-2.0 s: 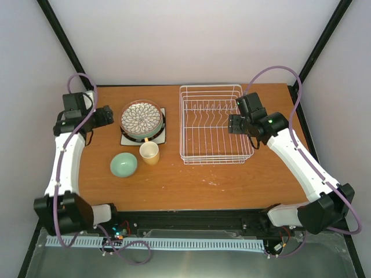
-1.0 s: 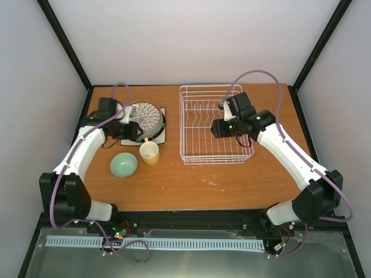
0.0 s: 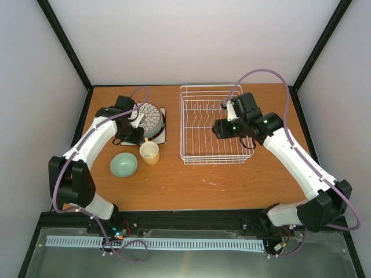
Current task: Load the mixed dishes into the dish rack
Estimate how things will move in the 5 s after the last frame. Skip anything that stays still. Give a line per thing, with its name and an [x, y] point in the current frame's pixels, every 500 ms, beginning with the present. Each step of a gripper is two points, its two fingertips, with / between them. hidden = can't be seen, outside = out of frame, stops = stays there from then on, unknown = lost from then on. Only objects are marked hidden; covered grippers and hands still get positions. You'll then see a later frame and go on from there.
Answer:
yellow mug: [150, 152] [150, 152] [151, 152] [157, 149] [167, 132] [159, 129] [167, 130] [173, 125] [174, 126] [174, 126] [169, 120]
robot's left gripper: [135, 140]/[143, 141] [136, 146]/[143, 149] [140, 150]/[143, 152] [148, 149]/[149, 150] [166, 129]/[167, 130] [155, 131]/[156, 132] [166, 132]/[167, 133] [172, 127]/[172, 127] [174, 127]/[175, 127] [172, 128]/[172, 128] [162, 121]/[163, 122]
robot's right gripper: [213, 130]/[226, 128] [211, 129]/[224, 127] [211, 129]/[225, 127] [212, 129]/[226, 127] [210, 119]/[220, 120] [197, 114]/[203, 119] [189, 110]/[194, 116] [185, 116]/[190, 123] [183, 121]/[184, 123] [182, 121]/[183, 121] [182, 114]/[182, 115]

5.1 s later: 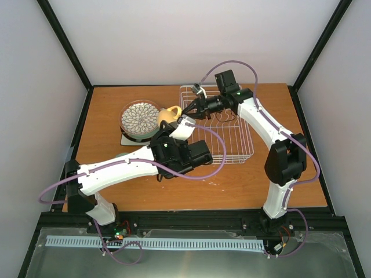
yellow mug: [168, 118] [176, 124] [179, 130] [178, 133] [177, 136] [174, 137] [170, 134] [170, 135] [169, 135] [171, 131] [185, 117]
robot's left gripper: [163, 122]/[164, 123] [171, 128]/[172, 129] [173, 133]/[173, 134] [173, 134]/[174, 135] [172, 137]/[173, 138] [170, 138]/[170, 139] [163, 135]/[164, 136] [167, 137]/[168, 138] [167, 138]/[168, 138] [162, 133]/[168, 140] [144, 126]/[165, 140]
robot's right gripper: [181, 114]/[182, 115] [191, 105]/[194, 111] [195, 104]/[198, 111] [184, 113]/[188, 119] [182, 124]/[183, 125] [182, 125]/[187, 129] [187, 129]/[192, 134] [183, 127]/[188, 132] [180, 136]/[181, 137] [180, 134]/[181, 136] [190, 117]/[191, 119]

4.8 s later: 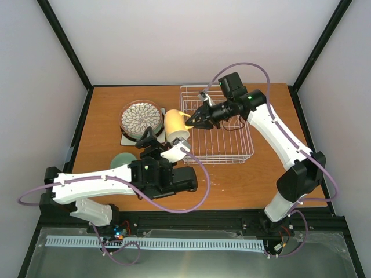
yellow mug: [177, 125] [201, 102] [202, 120] [197, 128] [191, 134] [188, 133] [186, 133] [188, 139] [195, 147] [195, 154] [196, 154]
white wire dish rack: [214, 124] [214, 124] [214, 124] [214, 124] [213, 124] [209, 124] [206, 124] [206, 126] [206, 130] stops
robot's left gripper: [149, 128]/[167, 143] [103, 124]/[136, 127] [110, 123]/[135, 136] [144, 98]/[173, 112] [150, 90]/[174, 100] [145, 95]/[168, 104] [137, 94]/[161, 102] [133, 95]/[158, 102] [130, 97]/[155, 105] [124, 98]/[150, 105] [117, 103]/[142, 108]
robot's right gripper: [186, 124]/[188, 125] [209, 106]/[210, 106] [211, 127]/[213, 126] [204, 135]/[206, 133] [197, 139]/[199, 138] [196, 138]/[198, 137] [193, 139]/[194, 137] [198, 152]/[201, 149] [205, 159]/[210, 155] [208, 156]/[214, 151] [206, 151]/[213, 146]

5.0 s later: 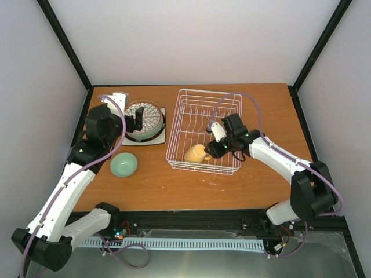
yellow mug: [196, 154] [196, 154] [189, 155] stops
robot's left gripper: [117, 103]/[142, 108] [117, 106]/[142, 111] [117, 108]/[142, 112] [113, 108]/[137, 111] [118, 120]/[137, 122] [113, 131]/[128, 135] [111, 156]/[126, 162] [107, 151]/[122, 157] [118, 144]/[130, 145] [116, 161]/[128, 162] [106, 160]/[120, 162]
robot's right gripper: [206, 151]/[213, 146] [205, 154]/[212, 149] [197, 154]/[203, 149] [196, 150]/[205, 144] [204, 133]/[217, 126] [200, 122]/[213, 117] [196, 130]/[207, 125] [193, 132]/[203, 127] [191, 129]/[200, 124] [191, 138]/[200, 133] [192, 139]/[201, 134]

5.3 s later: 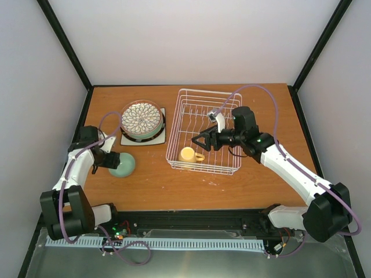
pale green bowl: [122, 164] [128, 163] [128, 147] [157, 116] [181, 112] [194, 116] [196, 114] [197, 112] [197, 110] [197, 109] [194, 112]
robot's left gripper: [105, 161]/[119, 163] [116, 161]/[117, 161] [115, 147]/[116, 147] [137, 108]/[137, 108] [178, 105]/[178, 105] [191, 110]/[191, 110] [192, 108]/[192, 108] [193, 107]/[193, 107] [194, 104]/[194, 104] [194, 106]/[193, 106] [192, 107]/[192, 108]
robot's right gripper: [193, 139]/[201, 134] [193, 140]/[201, 134] [192, 141]/[200, 136] [202, 126]/[209, 124] [206, 122]/[207, 119] [210, 117]/[204, 116] [210, 114]/[203, 118] [211, 115]/[204, 118] [206, 118]/[201, 122] stops

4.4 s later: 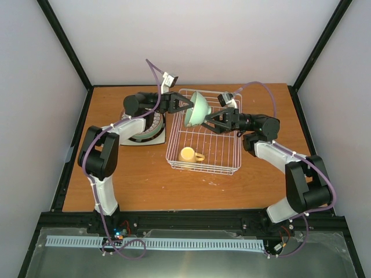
pale green bowl: [197, 109] [195, 112] [194, 112] [193, 112] [194, 114] [196, 116] [213, 120] [227, 128] [225, 140] [223, 153] [222, 156]
robot's left gripper: [194, 105]/[194, 105] [192, 107]/[192, 108] [192, 107]/[192, 108] [194, 107]/[192, 109] [195, 106]/[191, 110] [188, 101]/[184, 105] [152, 52]/[162, 59] [118, 76]/[140, 82] [112, 89]/[135, 92] [98, 112]/[120, 111] [106, 120]/[126, 118]
robot's right gripper: [206, 118]/[200, 123] [206, 117]/[201, 120] [206, 117]/[201, 120] [205, 115]/[200, 119] [207, 116]/[202, 120] [207, 118]/[203, 123] [222, 115]/[222, 119] [231, 127]/[240, 129] [226, 149]/[237, 150] [218, 153]/[229, 151] [214, 149]/[234, 146]

